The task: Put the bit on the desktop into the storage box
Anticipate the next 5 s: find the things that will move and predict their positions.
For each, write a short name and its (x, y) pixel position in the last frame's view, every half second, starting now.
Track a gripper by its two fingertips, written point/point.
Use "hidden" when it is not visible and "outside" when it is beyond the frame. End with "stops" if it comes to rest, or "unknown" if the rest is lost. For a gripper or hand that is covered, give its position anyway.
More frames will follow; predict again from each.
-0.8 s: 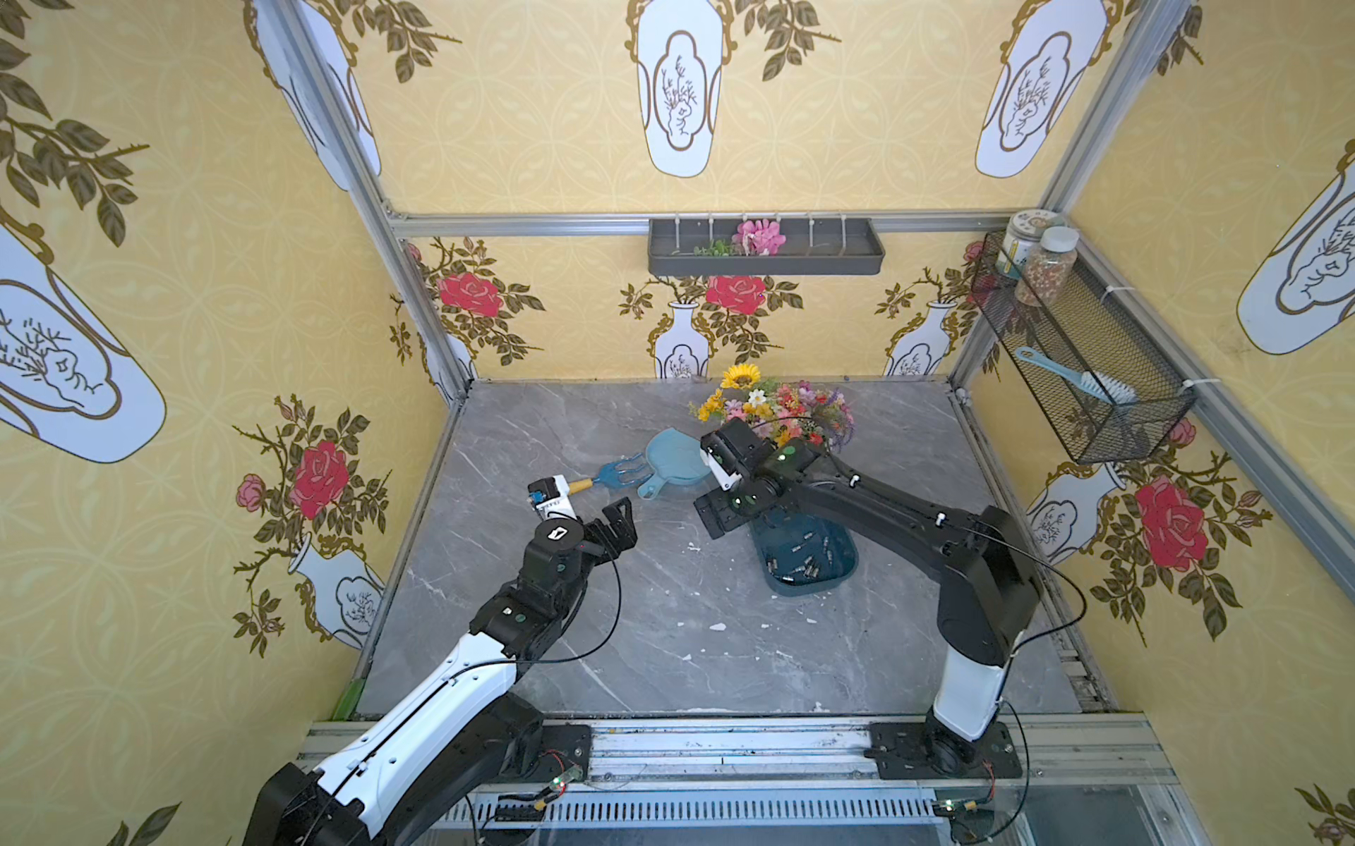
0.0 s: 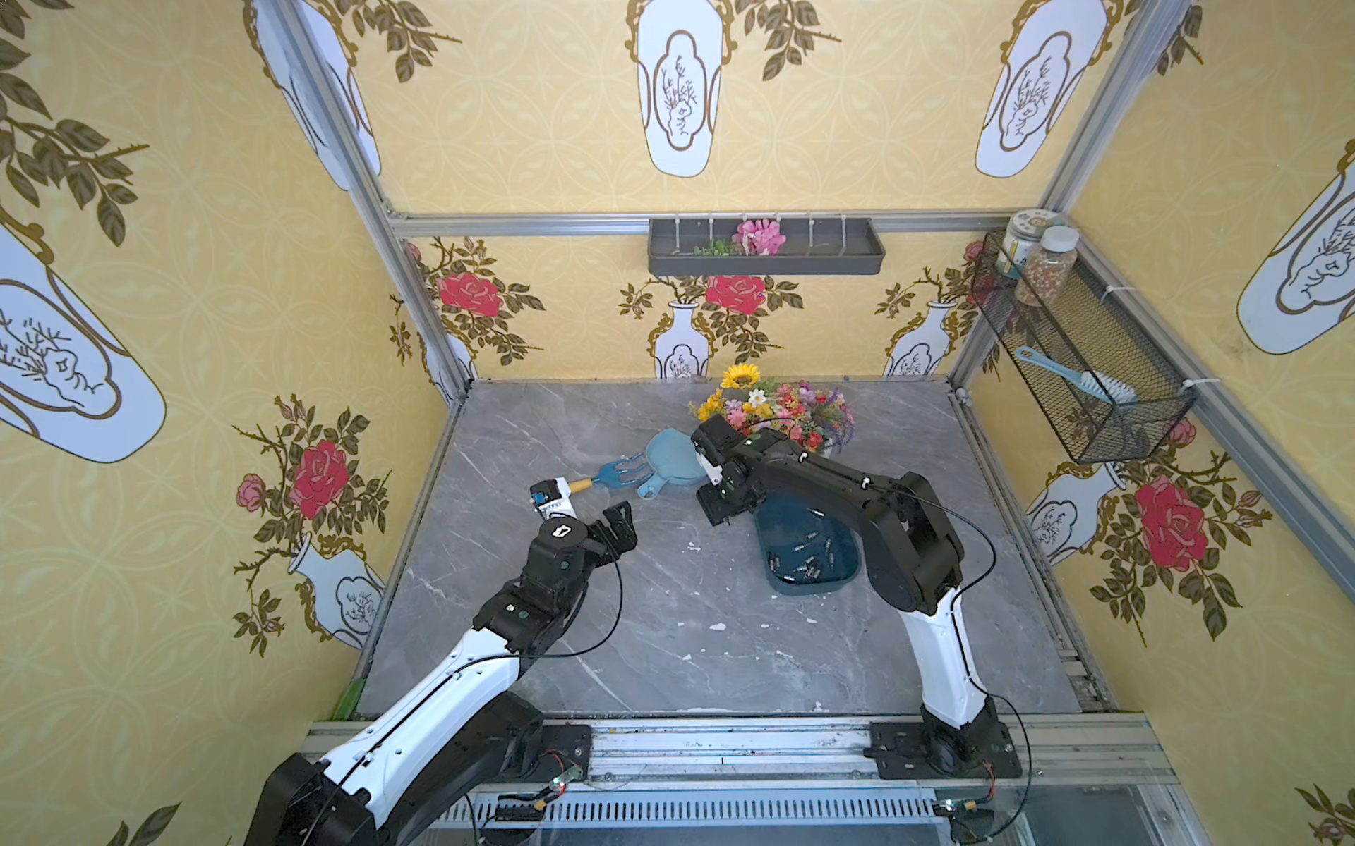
robot's left gripper: (580, 523)/(627, 505) (581, 525)/(628, 506) (580, 524)/(627, 506) (579, 523)/(626, 504) (575, 524)/(622, 504) (562, 523)/(610, 502) (551, 525)/(599, 501) (552, 524)/(600, 501) (552, 524)/(600, 501) (534, 531)/(582, 504) (500, 553)/(546, 521)
robot's right gripper: (710, 515)/(738, 502) (715, 517)/(736, 507) (719, 515)/(724, 512) (721, 517)/(727, 515) (727, 507)/(733, 504) (770, 510)/(776, 508) (822, 528)/(829, 527) (816, 530)/(822, 529) (809, 524)/(840, 521) (854, 503)/(905, 511) (899, 518)/(954, 535)

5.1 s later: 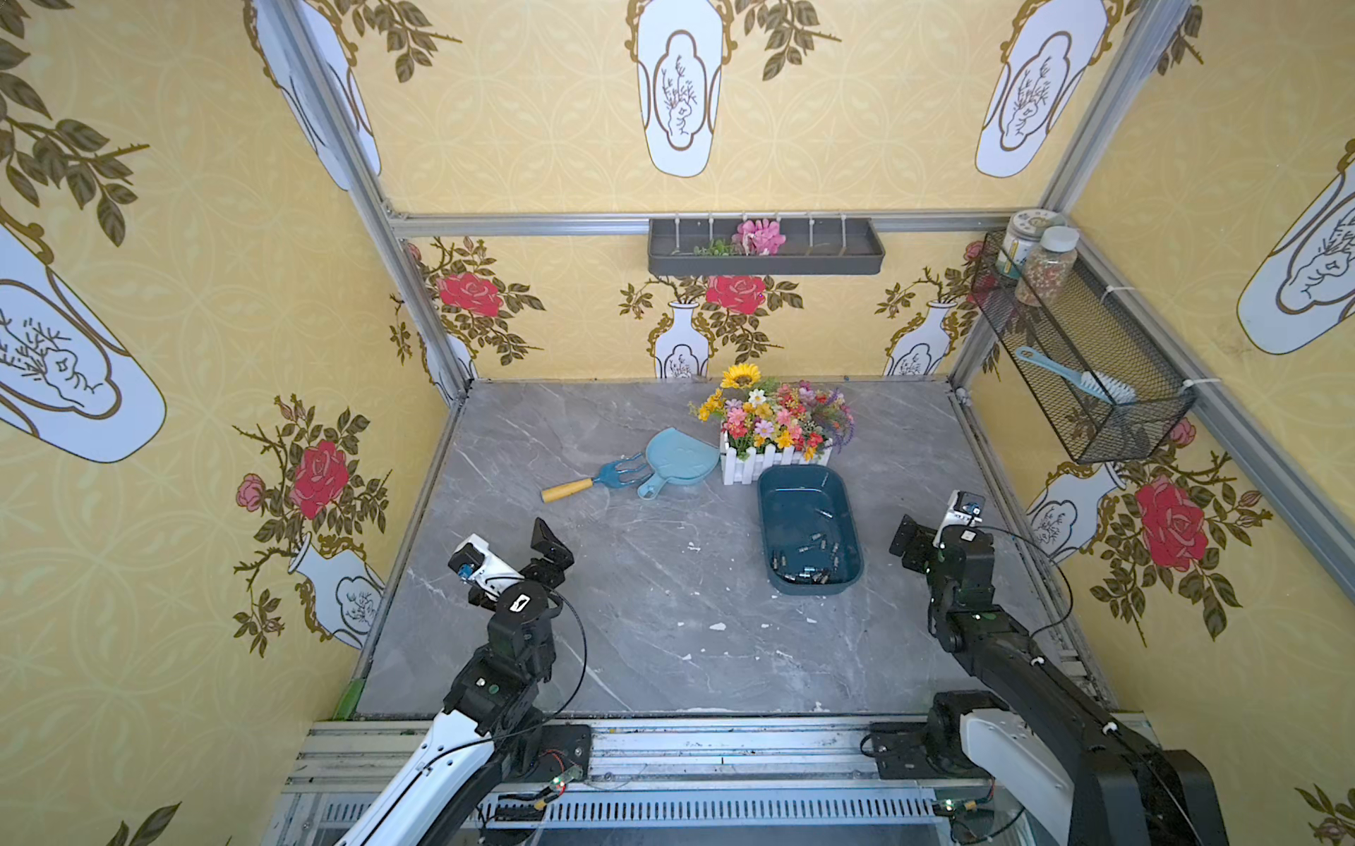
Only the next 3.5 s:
robot's left gripper: (495, 555)/(540, 521) (486, 550)/(537, 517) (481, 553)/(534, 521) (493, 522)/(544, 495) (487, 529)/(537, 502) (484, 533)/(538, 510) (504, 520)/(558, 510) (503, 515)/(554, 505)
robot's right gripper: (905, 518)/(961, 536) (892, 519)/(945, 532) (883, 513)/(936, 522) stops

